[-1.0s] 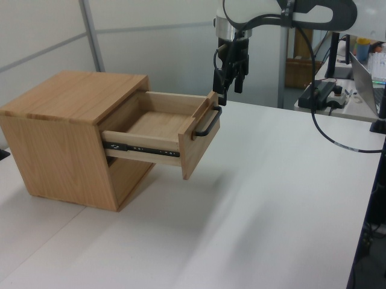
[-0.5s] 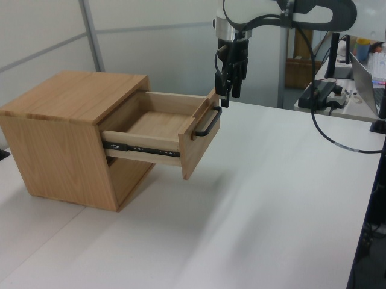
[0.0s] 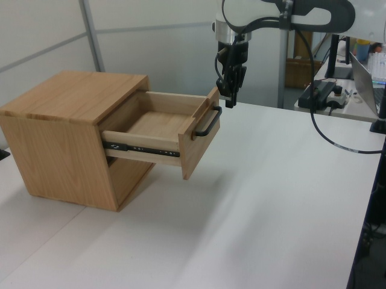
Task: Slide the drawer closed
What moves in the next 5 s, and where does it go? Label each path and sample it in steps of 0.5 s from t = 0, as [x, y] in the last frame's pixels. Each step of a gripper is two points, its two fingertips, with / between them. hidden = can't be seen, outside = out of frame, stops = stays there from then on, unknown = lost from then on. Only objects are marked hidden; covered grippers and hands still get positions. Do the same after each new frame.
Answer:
wooden drawer with black handle: [164, 129] [164, 129] [164, 129] [151, 127] [135, 125] [118, 122] [107, 120] [98, 119] stops
gripper: [232, 105]/[229, 108] [231, 119]/[231, 119] [222, 132]/[222, 132] [205, 129]/[205, 130] [187, 129]/[187, 129] [166, 127]/[166, 127] [152, 123]/[152, 123] [138, 121]/[138, 122] [135, 124]/[135, 124] [162, 123]/[162, 123] [198, 120]/[197, 120]

